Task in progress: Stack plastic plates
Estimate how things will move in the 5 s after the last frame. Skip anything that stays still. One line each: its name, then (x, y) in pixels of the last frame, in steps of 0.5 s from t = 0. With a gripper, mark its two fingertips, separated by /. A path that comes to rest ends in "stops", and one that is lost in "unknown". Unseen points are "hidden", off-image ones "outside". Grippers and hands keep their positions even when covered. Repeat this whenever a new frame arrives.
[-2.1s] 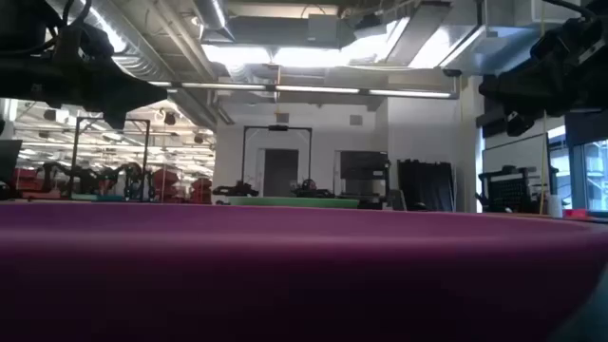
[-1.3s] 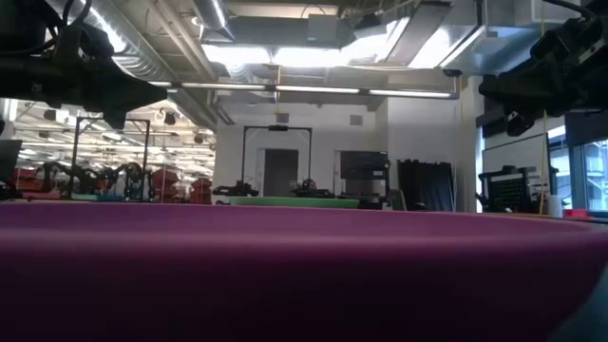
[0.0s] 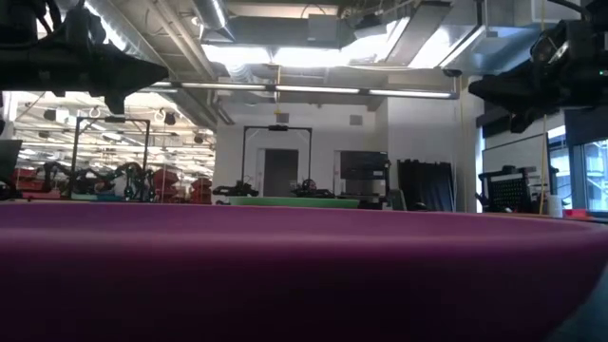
green plastic plate: (294, 204) (294, 204) (294, 204) (294, 204) (294, 204) (296, 199) (305, 176) (315, 152) (315, 146) (308, 152) (303, 185)
left gripper: (167, 74)/(165, 70) (171, 61)/(169, 57) (174, 50)/(172, 47) (175, 51)/(173, 47) (176, 51)/(174, 47) (176, 51)/(175, 48) (175, 52)/(173, 48) (174, 53)/(172, 49) (172, 56)/(170, 52) (169, 60)/(167, 57) (169, 60)/(167, 57)
right gripper: (470, 90)/(469, 86) (439, 96)/(437, 92) (409, 107)/(406, 103) (386, 143)/(381, 137) (364, 179)/(356, 171) (346, 203)/(337, 193) (345, 180)/(342, 169) (345, 157)/(347, 145) (361, 151)/(363, 138) (388, 155)/(386, 144) (385, 199)/(387, 187)

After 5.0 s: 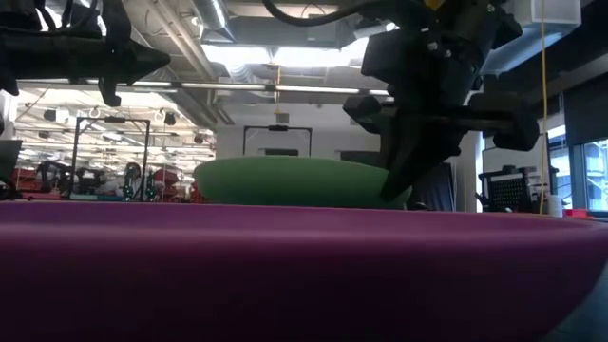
green plastic plate: (303, 185) (299, 201) (299, 201) (299, 201) (298, 201) (323, 189) (344, 178) (346, 182) (351, 187) (347, 182) (350, 163)
left gripper: (169, 60)/(167, 57) (174, 48)/(172, 44) (182, 51)/(181, 38) (199, 65)/(201, 49) (203, 73)/(205, 58) (204, 74)/(205, 60) (204, 74)/(206, 60) (204, 78)/(206, 65) (213, 91)/(216, 79) (227, 106)/(231, 95) (259, 116)/(263, 105)
right gripper: (385, 199)/(387, 187) (389, 187)/(369, 181) (420, 129)/(399, 126) (410, 177)/(389, 171) (394, 202)/(381, 189) (382, 181)/(376, 169) (368, 159)/(368, 149) (362, 163)/(361, 155) (362, 169)/(360, 163) (361, 155)/(360, 149) (364, 126)/(363, 120)

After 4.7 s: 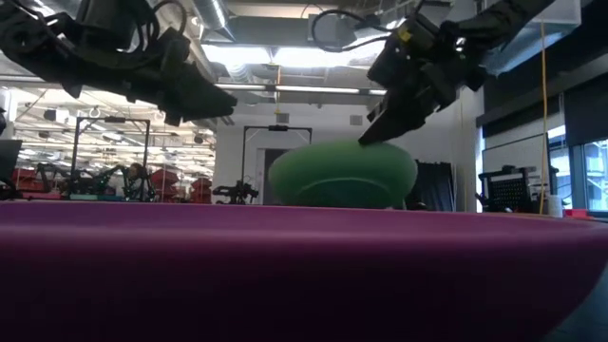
green plastic plate: (343, 178) (355, 153) (366, 140) (371, 147) (366, 167) (357, 185) (357, 200) (357, 206) stops
purple plastic plate: (285, 274) (285, 274) (285, 274) (285, 274) (285, 274) (297, 277) stops
left gripper: (233, 111)/(237, 101) (277, 119)/(281, 108) (313, 155)/(317, 145) (316, 209)/(320, 202) (293, 219)/(297, 215) (255, 202)/(263, 198) (212, 166)/(219, 159) (191, 153)/(197, 146) (181, 163)/(188, 158) (152, 196)/(159, 191) (126, 221)/(138, 214)
right gripper: (361, 144)/(360, 139) (366, 113)/(364, 107) (371, 96)/(369, 91) (374, 101)/(372, 97) (373, 126)/(371, 122) (364, 160)/(362, 155) (363, 171)/(358, 166) (380, 153)/(373, 149) (412, 130)/(399, 128) (440, 140)/(413, 139) (428, 133)/(403, 132)

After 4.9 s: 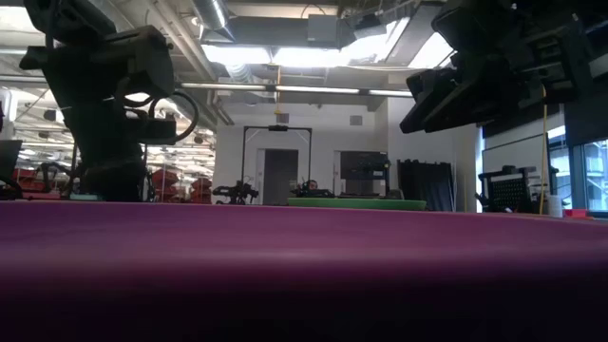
pale grey-green plastic plate: hidden hidden (181, 186) (242, 154) (285, 157) (328, 161) (338, 173) (341, 189) (348, 204) (313, 211) (306, 213)
left gripper: (120, 225)/(132, 219) (152, 204)/(159, 197) (189, 172)/(193, 166) (231, 124)/(236, 120) (264, 136)/(269, 130) (298, 147)/(303, 140) (304, 160)/(310, 153) (302, 162)/(310, 154) (301, 160)/(313, 152) (288, 126)/(298, 120) (258, 90)/(265, 85)
right gripper: (427, 131)/(403, 130) (429, 141)/(406, 138) (431, 141)/(408, 139) (431, 129)/(409, 128) (450, 107)/(433, 106) (469, 85)/(457, 83) (477, 76)/(466, 74) (477, 76)/(466, 74) (477, 76)/(466, 74) (475, 75)/(464, 73) (461, 84)/(450, 82)

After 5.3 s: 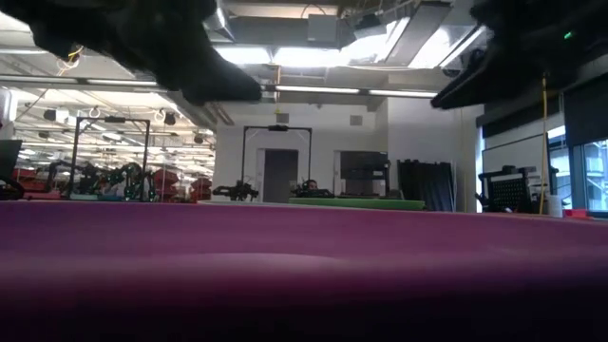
green plastic plate: (357, 206) (357, 206) (357, 206) (361, 193) (364, 180) (368, 167) (348, 132) (352, 112) (361, 103) (371, 117) (375, 133)
left gripper: (257, 100)/(260, 92) (263, 133)/(267, 123) (263, 132)/(266, 122) (263, 132)/(266, 122) (263, 133)/(266, 123) (262, 133)/(266, 123) (262, 132)/(266, 122) (263, 123)/(265, 111) (260, 102)/(262, 90) (257, 108)/(260, 96) (251, 111)/(255, 99)
right gripper: (443, 107)/(432, 104) (410, 176)/(400, 168) (398, 203)/(390, 192) (392, 193)/(389, 181) (386, 182)/(387, 171) (380, 172)/(386, 161) (391, 138)/(400, 121) (427, 116)/(438, 98) (436, 114)/(447, 96) (456, 128)/(464, 110) (470, 143)/(474, 125)

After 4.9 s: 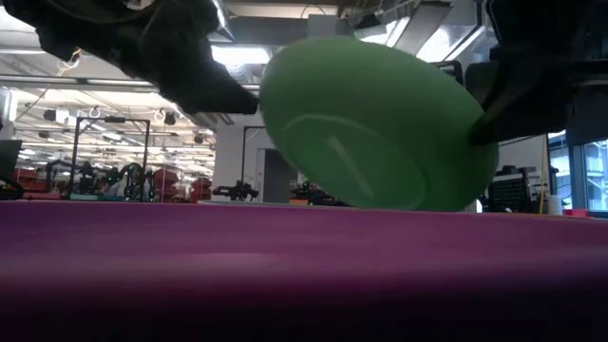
green plastic plate: (378, 128) (362, 151) (353, 170) (349, 187) (347, 197) (347, 197) (347, 197) (339, 195) (328, 195) (312, 195) (307, 195)
left gripper: (255, 112)/(258, 101) (236, 105)/(239, 93) stops
right gripper: (472, 139)/(477, 122) (461, 158)/(463, 140) (458, 157)/(451, 144) (462, 143)/(439, 138) (473, 127)/(442, 127) (525, 136)/(485, 132) (605, 185)/(548, 198) (558, 205)/(509, 209) (527, 216)/(483, 216) (518, 215)/(476, 215) (483, 226)/(448, 222)

